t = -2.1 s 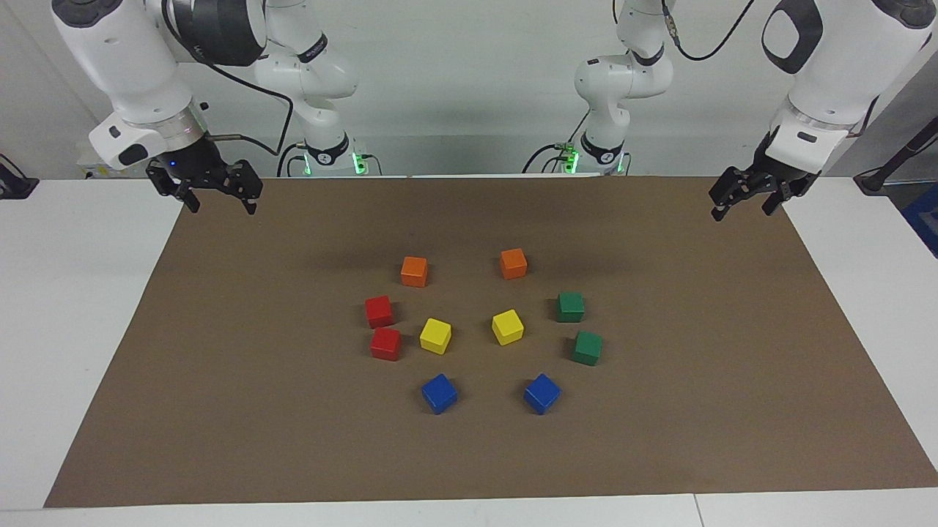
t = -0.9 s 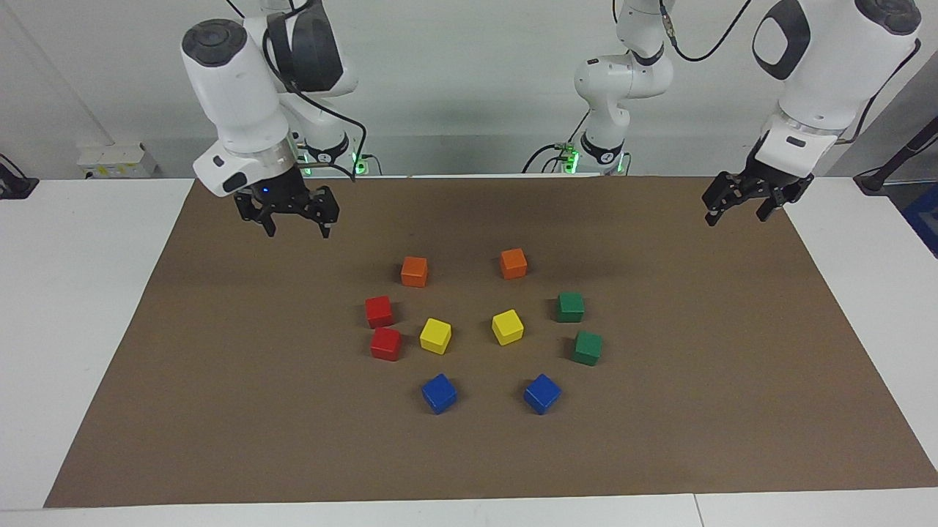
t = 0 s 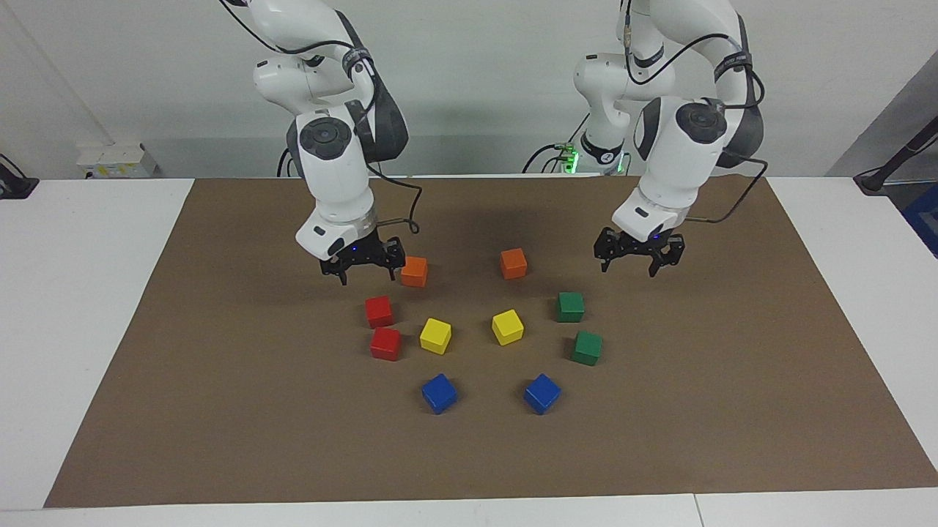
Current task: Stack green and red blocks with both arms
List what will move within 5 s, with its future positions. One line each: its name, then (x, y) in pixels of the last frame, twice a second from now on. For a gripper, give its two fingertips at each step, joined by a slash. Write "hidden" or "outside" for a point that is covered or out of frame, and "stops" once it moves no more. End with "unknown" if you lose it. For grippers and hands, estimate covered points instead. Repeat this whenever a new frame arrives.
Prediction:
red block: (380, 312) (380, 312) (380, 312) (380, 312) (377, 312) (292, 313) (254, 326) (257, 329) stops
green block: (570, 306) (570, 306) (570, 306) (570, 306) (570, 306) (570, 306) (573, 310) (614, 302) (689, 286) (753, 277) (740, 290)
robot's left gripper: (607, 270)/(651, 273) (584, 279)/(626, 284) (572, 287)/(613, 294) (553, 295)/(593, 300) (546, 302)/(585, 307) (547, 305)/(582, 309) (559, 310)/(582, 313) (600, 304)/(624, 304) (682, 286)/(706, 285) (741, 277)/(764, 277) (728, 289)/(750, 289)
robot's right gripper: (346, 283)/(391, 278) (351, 299)/(394, 294) (356, 312)/(397, 308) (360, 316)/(396, 312) (365, 314)/(389, 312) (281, 311)/(309, 309) (237, 326)/(264, 324) (247, 330)/(273, 328) stops

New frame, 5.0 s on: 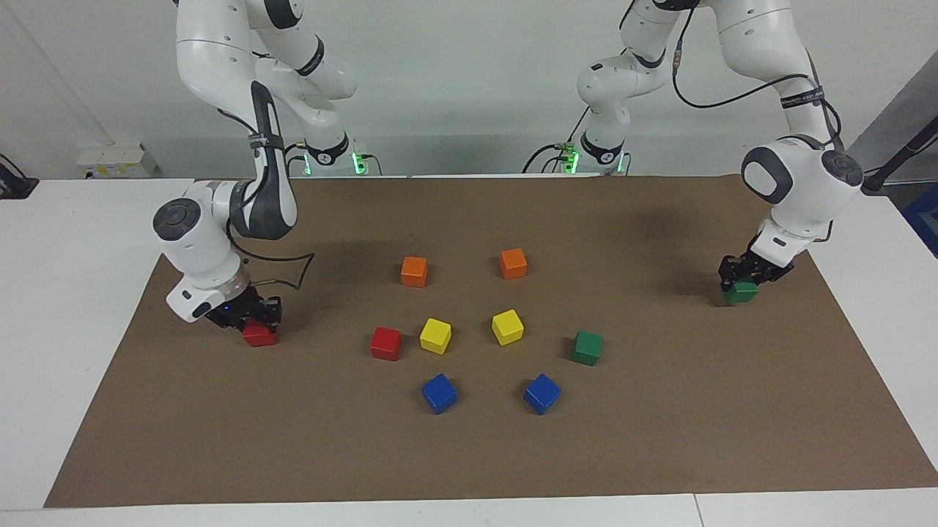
robot's left gripper: (728, 289)/(750, 289) (728, 298)/(750, 297) (728, 299)/(749, 298) (724, 298)/(757, 297) (731, 295)/(773, 295) (650, 310)/(696, 315) (592, 332)/(635, 341) (577, 339)/(619, 349) (568, 342)/(609, 353) stops
robot's right gripper: (247, 333)/(271, 331) (247, 333)/(272, 331) (242, 333)/(275, 330) (234, 331)/(277, 327) (225, 299)/(275, 293) (303, 301)/(352, 303) (343, 329)/(389, 336) (345, 339)/(390, 348) (353, 347)/(395, 355) (355, 343)/(396, 351) (363, 339)/(403, 347)

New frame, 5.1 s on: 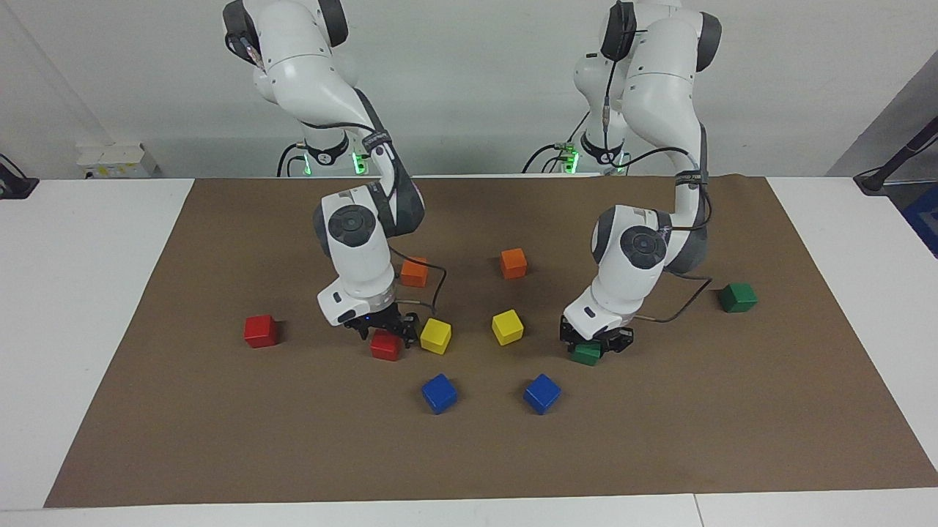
red block: (385, 344) (385, 344) (385, 344) (363, 338) (325, 326) (275, 311) (244, 305) (244, 314) (247, 320) stops
green block: (586, 348) (598, 349) (702, 307) (737, 292) (760, 285) (759, 287) stops
robot's left gripper: (570, 349)/(601, 355) (584, 350)/(608, 354) (684, 308)/(710, 308) (746, 285)/(769, 284) (745, 289)/(767, 287) (747, 292)/(769, 291) (742, 293)/(764, 292) (736, 293)/(767, 291) (737, 290)/(776, 289) (753, 281)/(796, 281) (739, 270)/(783, 268)
robot's right gripper: (366, 338)/(405, 346) (369, 338)/(408, 346) (368, 339)/(407, 347) (373, 344)/(395, 348) (317, 326)/(341, 329) (234, 296)/(262, 295) (235, 306)/(262, 304) (234, 315)/(260, 314) (237, 322)/(263, 320) stops

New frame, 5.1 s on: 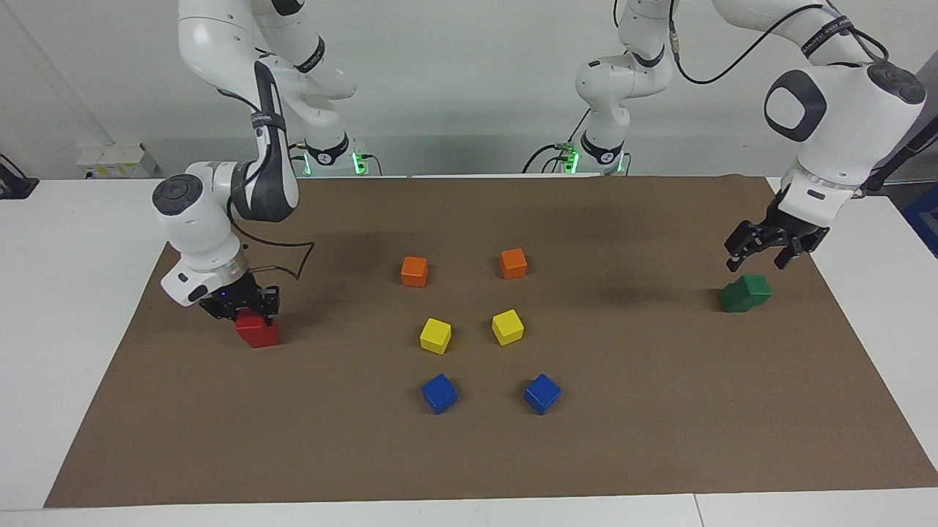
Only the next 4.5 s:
robot's left gripper: (736, 268)/(781, 265) (725, 252)/(769, 249) (726, 218)/(771, 215) (724, 203)/(771, 200) (725, 199)/(773, 195) stops
robot's right gripper: (242, 326)/(268, 324) (242, 326)/(267, 324) (242, 325)/(267, 323) (242, 325)/(267, 323) (242, 325)/(267, 323) (241, 325)/(268, 323) (234, 321)/(277, 318) (229, 317)/(274, 314) (219, 276)/(268, 272) (216, 223)/(267, 218)

